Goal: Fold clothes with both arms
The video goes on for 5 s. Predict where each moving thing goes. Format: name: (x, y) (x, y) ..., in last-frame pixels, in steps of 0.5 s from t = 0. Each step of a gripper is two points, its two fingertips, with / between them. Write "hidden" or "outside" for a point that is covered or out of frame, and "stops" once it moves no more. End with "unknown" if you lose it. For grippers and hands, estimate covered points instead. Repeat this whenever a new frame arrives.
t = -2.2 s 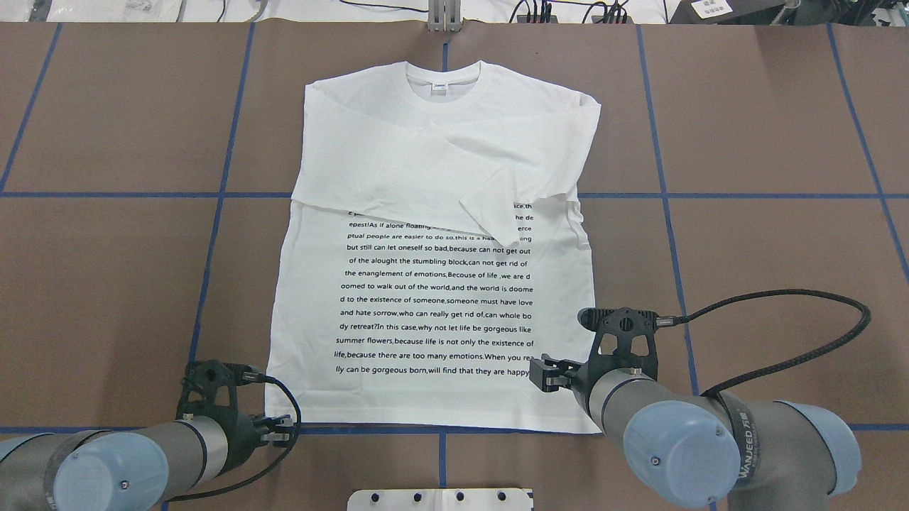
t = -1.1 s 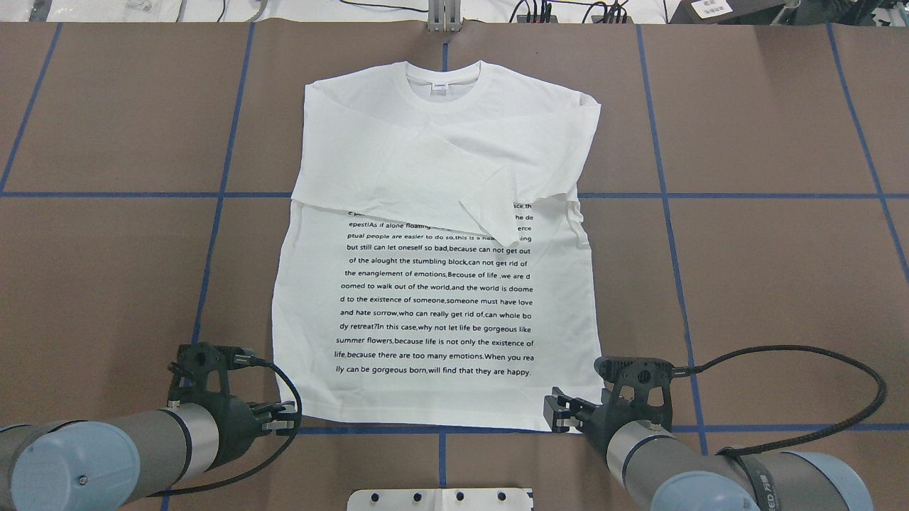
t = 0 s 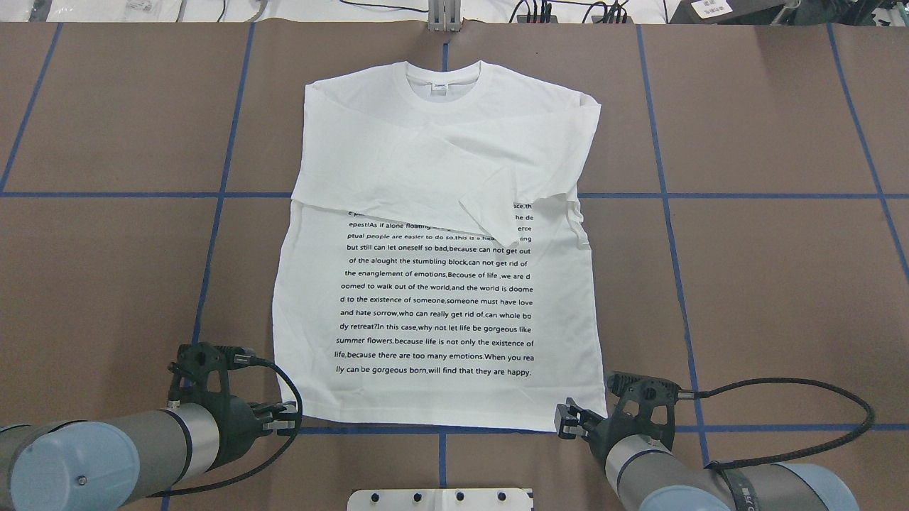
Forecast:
white printed T-shirt: (440, 253) (440, 253) (440, 253) (440, 253) (440, 253) (440, 253) (441, 252) (442, 255) (446, 300) (447, 272) (445, 245)
robot's left gripper: (292, 407)/(294, 407) (293, 407)/(294, 407) (293, 407)/(295, 407) (293, 407)/(295, 407) (294, 407)/(295, 407) (294, 406)/(295, 407) (294, 406)/(295, 406) (295, 407)/(296, 407) (242, 407)/(244, 407) (253, 342)/(255, 342) (245, 215)/(247, 215)
robot's right gripper: (569, 403)/(611, 410) (572, 403)/(609, 409) (576, 404)/(605, 408) (580, 406)/(612, 411) (579, 413)/(615, 419) (580, 418)/(611, 422) (588, 418)/(598, 420) (599, 411)/(601, 412) (661, 414)/(664, 414) (654, 348)/(657, 349) (646, 236)/(648, 236)

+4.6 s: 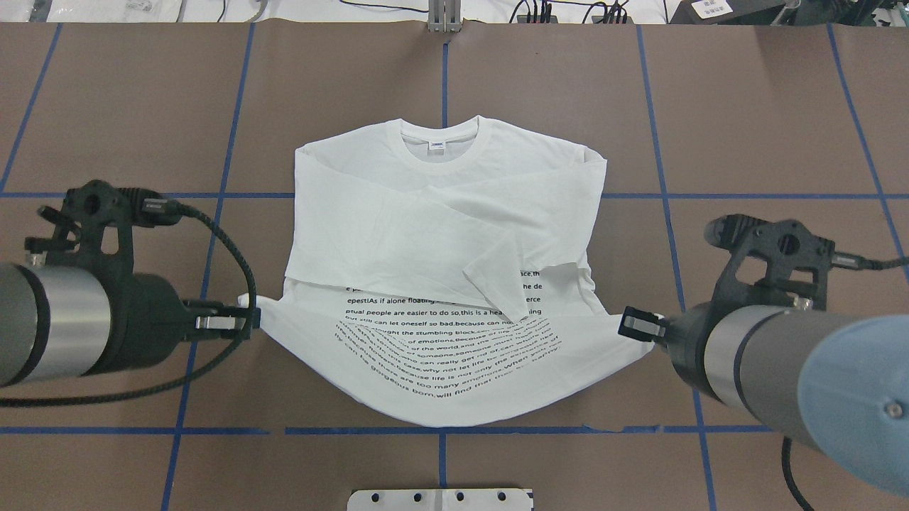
white printed T-shirt: (447, 268) (445, 242) (442, 216) (441, 208) stops
robot's left gripper: (254, 325)/(256, 325) (242, 200)/(244, 200) (256, 126)/(258, 126) (283, 114)/(284, 114) (295, 132)/(296, 132) (310, 137)/(311, 137) (303, 138)/(320, 140) (264, 179)/(311, 186) (274, 252)/(320, 258) (284, 269)/(324, 273) (304, 270)/(308, 270)
robot's right gripper: (653, 335)/(655, 336) (644, 220)/(647, 221) (612, 133)/(614, 134) (579, 107)/(581, 107) (572, 116)/(573, 116) (574, 118)/(576, 118) (574, 119)/(584, 120) (563, 136)/(610, 142) (559, 146)/(610, 152) stops

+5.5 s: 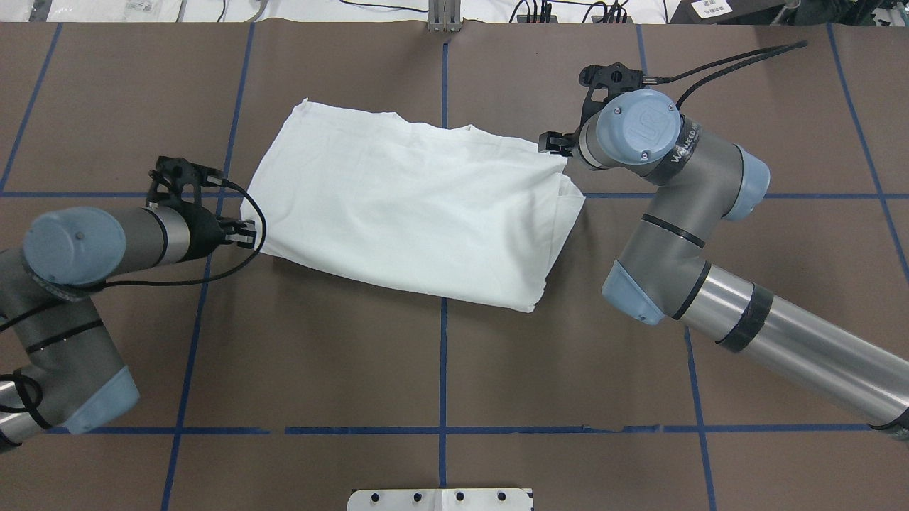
white printed T-shirt: (415, 203) (335, 182) (331, 169) (330, 162) (330, 162) (330, 162) (330, 162) (330, 162) (331, 161) (336, 157) (377, 177)
robot's left gripper: (249, 223)/(251, 223) (192, 103)/(194, 104) (219, 47)/(222, 48) (207, 53)/(240, 66) (193, 59)/(241, 77) (192, 64)/(240, 81) (188, 68)/(236, 85) stops
robot's right gripper: (554, 149)/(604, 155) (543, 155)/(593, 160) (522, 165)/(573, 171) (464, 175)/(513, 191) (421, 210)/(464, 237) (409, 231)/(448, 260) (410, 236)/(435, 256) (410, 242)/(436, 262) (418, 245)/(429, 254) (434, 235)/(435, 235) (508, 244)/(508, 244)

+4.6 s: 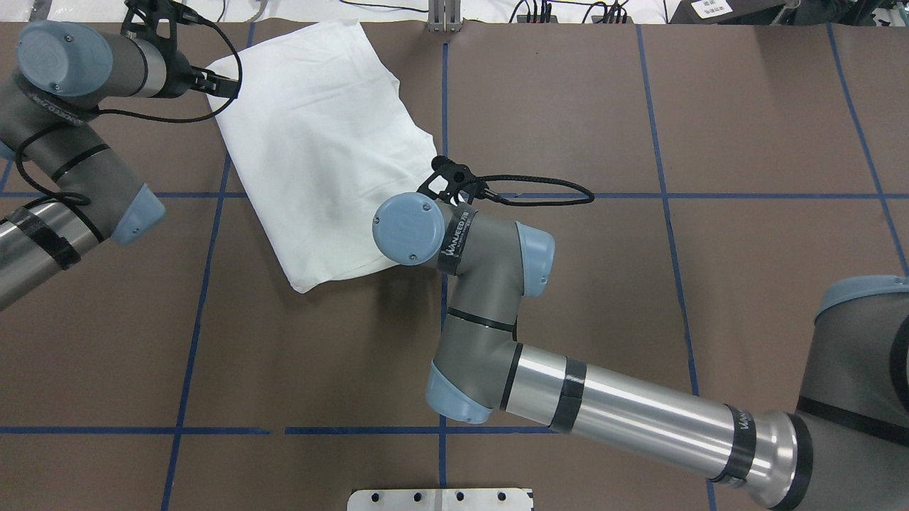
white printed T-shirt: (337, 156) (383, 183) (408, 227) (413, 247) stops
robot's left gripper: (188, 69)/(236, 86) (188, 69)/(236, 86) (187, 70)/(236, 86) (189, 71)/(237, 87) (204, 79)/(251, 95) (234, 135)/(282, 140) (276, 289)/(329, 281) (306, 360)/(356, 344) (317, 374)/(364, 360) (325, 386)/(368, 374) (353, 375)/(355, 374)
robot's right gripper: (442, 231)/(442, 232) (515, 252)/(515, 252) (502, 343)/(502, 343) (484, 369)/(489, 371) (474, 324)/(518, 341) (490, 267)/(546, 286) (525, 269)/(576, 286) stops

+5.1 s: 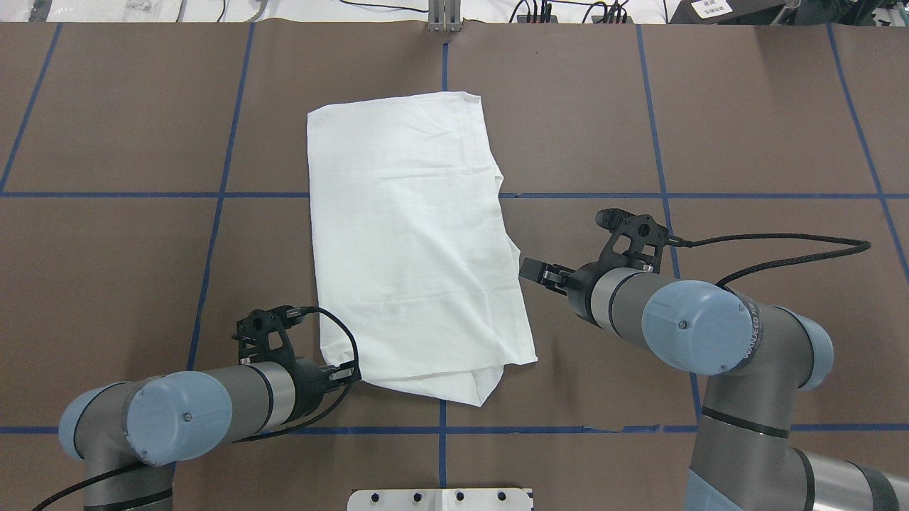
robot's left gripper: (352, 373)/(354, 373) (334, 372)/(361, 364) (323, 367)/(361, 357) (318, 364)/(356, 356) (321, 369)/(358, 361) (340, 365)/(353, 362) (347, 360)/(349, 359) stops
robot's right gripper: (529, 269)/(580, 286) (529, 269)/(580, 286) (529, 269)/(580, 286) (529, 269)/(580, 286) (530, 269)/(580, 286) (530, 269)/(581, 287) (521, 278)/(566, 300) (497, 317)/(541, 343) (482, 345)/(524, 372) (479, 346)/(517, 370) (476, 345)/(507, 365)

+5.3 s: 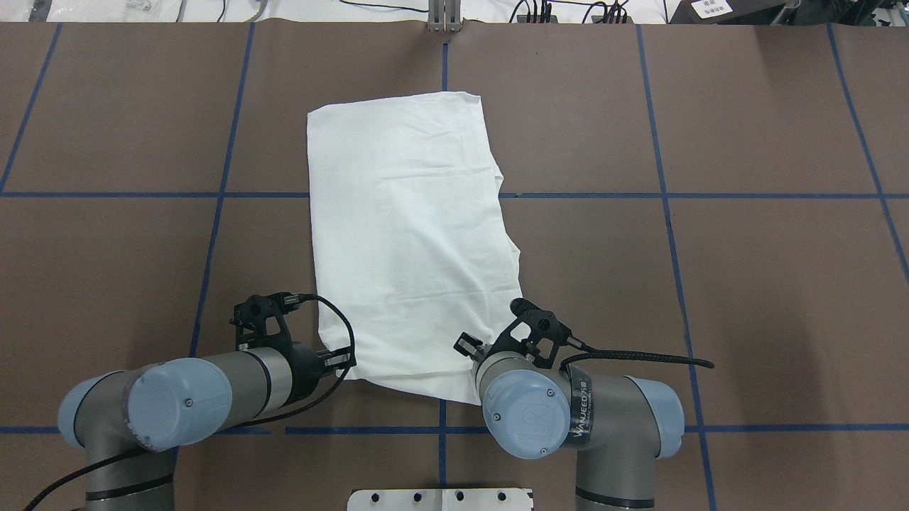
white printed T-shirt: (413, 248) (414, 248) (415, 248) (415, 289) (412, 288) (402, 245) (399, 236) (396, 231) stops
robot's left gripper: (346, 357)/(348, 356) (346, 356)/(348, 356) (349, 357)/(351, 357) (341, 369)/(343, 369) (336, 351)/(339, 351) (323, 249)/(325, 248) (318, 189)/(320, 188) (318, 184)/(320, 183) (316, 180)/(319, 180) (296, 182)/(340, 181) (288, 185)/(340, 189)
robot's right gripper: (482, 349)/(496, 358) (484, 350)/(489, 353) (487, 335)/(489, 337) (506, 349)/(509, 350) (513, 341)/(515, 342) (481, 249)/(483, 251) (452, 181)/(454, 182) (442, 170)/(443, 171) (437, 164)/(439, 165) (421, 148)/(447, 161) (411, 142)/(459, 166)

